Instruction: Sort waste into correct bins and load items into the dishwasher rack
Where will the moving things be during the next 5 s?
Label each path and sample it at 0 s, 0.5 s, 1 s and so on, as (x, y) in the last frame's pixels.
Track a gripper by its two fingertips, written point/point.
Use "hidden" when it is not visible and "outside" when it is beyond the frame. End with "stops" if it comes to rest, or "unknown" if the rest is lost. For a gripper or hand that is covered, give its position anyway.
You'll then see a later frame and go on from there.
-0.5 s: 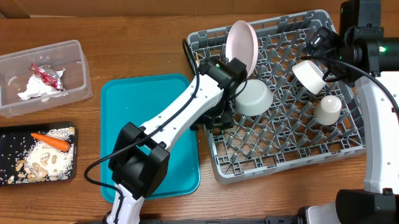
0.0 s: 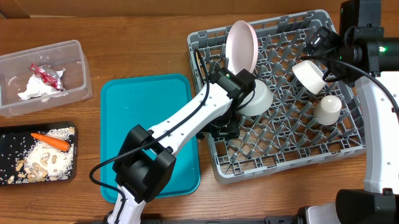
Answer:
robot's left gripper: (202, 138)/(225, 137) (183, 140)/(206, 136) (191, 139)/(214, 136) (178, 137)/(205, 134) (108, 146)/(141, 128) (88, 158)/(115, 130) stops
robot's right gripper: (313, 47)/(342, 70) (313, 47)/(342, 70) (313, 47)/(342, 70) (313, 47)/(342, 70) (313, 47)/(342, 70) (302, 53)/(329, 77) (283, 78)/(316, 98) (267, 109)/(304, 123) (259, 92)/(295, 103) (283, 92)/(309, 104) (277, 126)/(301, 128)

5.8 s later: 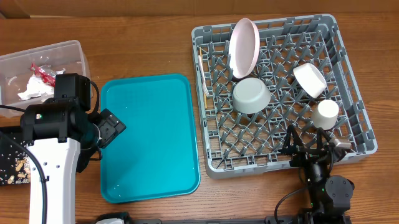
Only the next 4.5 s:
robot's left gripper: (89, 159)/(116, 131) (89, 159)/(116, 131) (89, 159)/(116, 131) (89, 159)/(116, 132) (107, 123)/(140, 110) (108, 119)/(141, 115) (88, 132)/(120, 124) (91, 136)/(123, 129) stops

